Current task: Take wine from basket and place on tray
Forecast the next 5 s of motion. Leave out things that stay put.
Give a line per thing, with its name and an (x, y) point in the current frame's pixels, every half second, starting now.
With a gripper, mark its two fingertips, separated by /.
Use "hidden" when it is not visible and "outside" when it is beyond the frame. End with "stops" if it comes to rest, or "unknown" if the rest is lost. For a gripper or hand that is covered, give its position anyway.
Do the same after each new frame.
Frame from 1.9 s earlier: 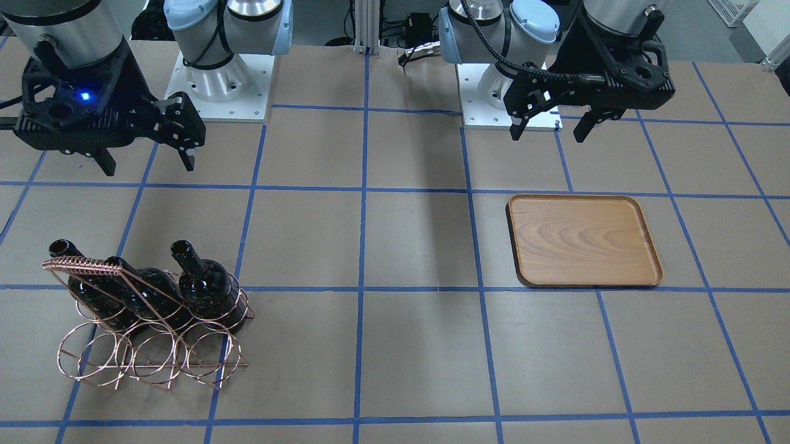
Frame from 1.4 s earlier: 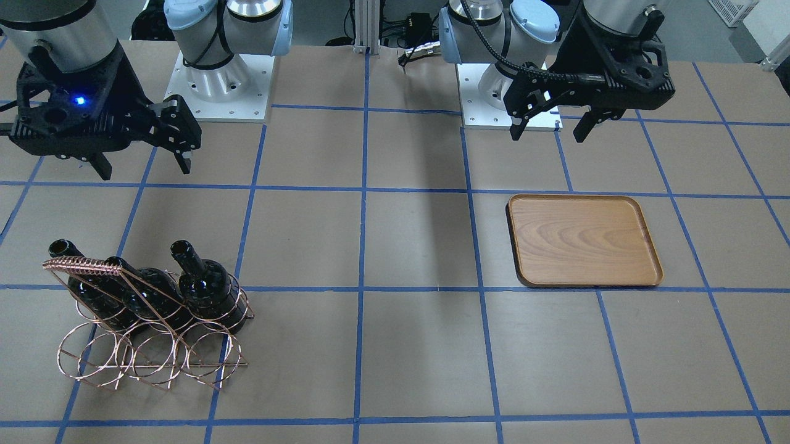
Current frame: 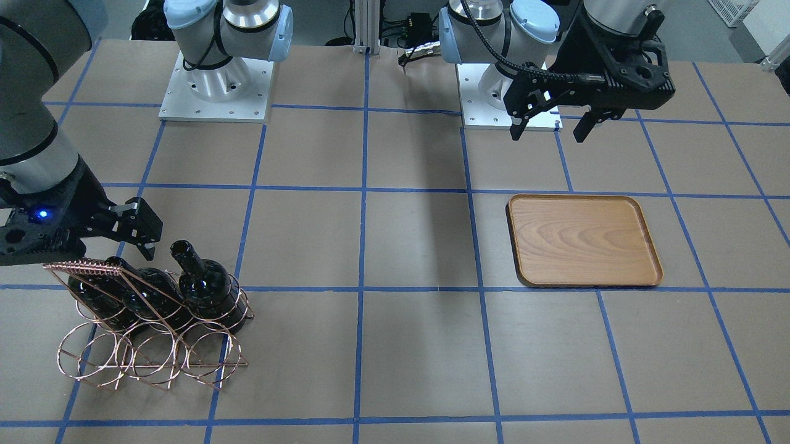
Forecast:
dark wine bottle: (153, 294) (153, 294) (153, 294) (153, 294) (153, 294) (153, 294) (150, 265) (145, 226) (165, 191) (270, 177) (347, 207)
robot's right gripper: (148, 252)/(82, 257) (149, 265)/(88, 269) (145, 268)/(94, 272) (144, 271)/(101, 274) (141, 271)/(106, 274) (138, 271)/(113, 273) (128, 260)/(104, 262) (96, 197)/(69, 198) (137, 137)/(109, 136) (296, 137)/(273, 134) (375, 182)/(355, 178)

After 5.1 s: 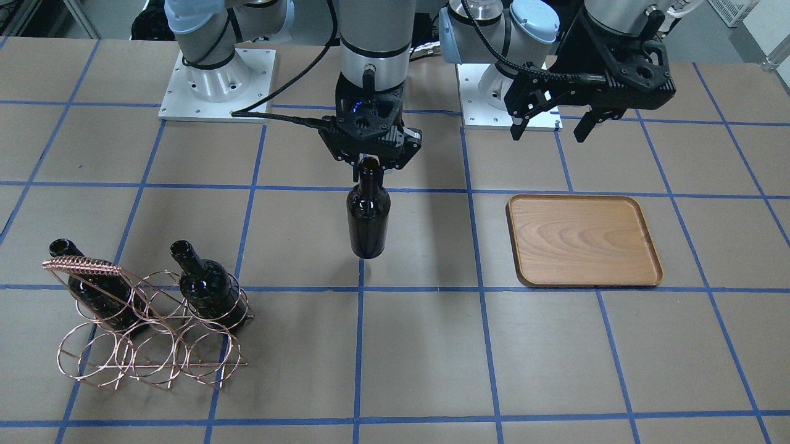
dark wine bottle: (368, 216) (374, 228) (379, 236) (379, 236) (379, 236) (379, 236) (379, 236) (379, 236) (385, 234) (413, 225) (441, 217)
robot's left gripper: (574, 139)/(516, 136) (574, 139)/(516, 136) (574, 139)/(516, 136) (574, 139)/(516, 136) (572, 139)/(515, 137) (544, 147)/(488, 149) (464, 163)/(407, 164) (422, 200)/(367, 201) (400, 201)/(352, 200) (389, 194)/(372, 194) (435, 177)/(418, 177)
robot's right gripper: (382, 190)/(363, 187) (389, 201)/(370, 197) (395, 202)/(364, 197) (379, 202)/(320, 199) (219, 182)/(147, 182) (203, 164)/(133, 163) stops

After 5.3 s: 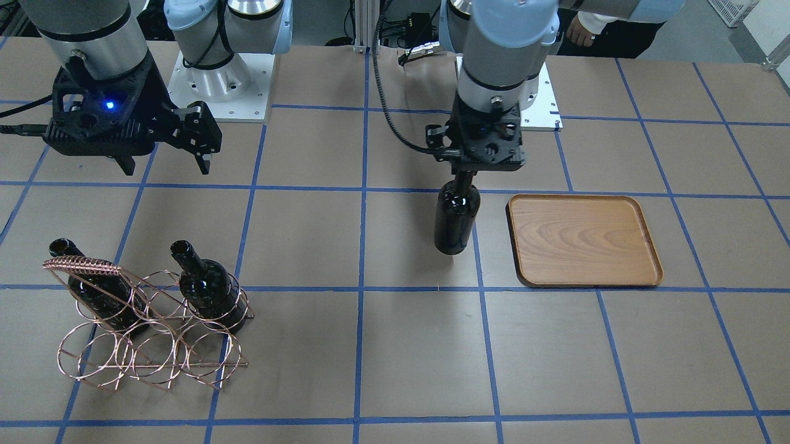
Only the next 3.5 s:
dark wine bottle: (457, 212) (556, 193) (598, 192) (602, 201) (606, 208) stops
robot's left gripper: (481, 168)/(464, 167) (597, 150)/(580, 148) (642, 149)/(627, 148) (647, 161)/(632, 159) (658, 162)/(623, 159) (662, 154)/(614, 154) (594, 137)/(541, 143) (545, 128)/(489, 132)

